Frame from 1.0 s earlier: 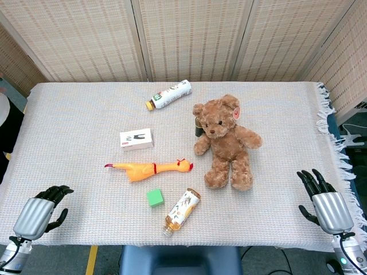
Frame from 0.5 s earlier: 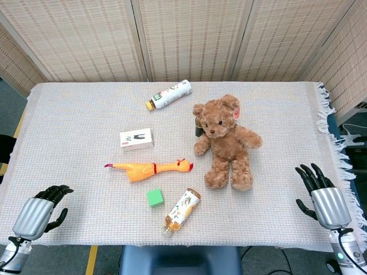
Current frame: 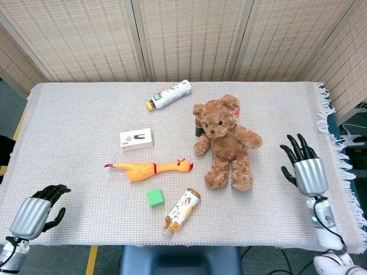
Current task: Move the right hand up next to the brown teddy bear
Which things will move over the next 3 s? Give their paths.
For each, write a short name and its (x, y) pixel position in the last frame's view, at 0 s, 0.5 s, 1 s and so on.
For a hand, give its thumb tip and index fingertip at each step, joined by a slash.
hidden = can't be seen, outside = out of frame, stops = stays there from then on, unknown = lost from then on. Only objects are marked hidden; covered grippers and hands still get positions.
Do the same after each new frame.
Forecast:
right robot hand: (283, 167)/(281, 146) (258, 154)/(255, 136) (250, 149)/(247, 132) (250, 146)/(248, 131) stops

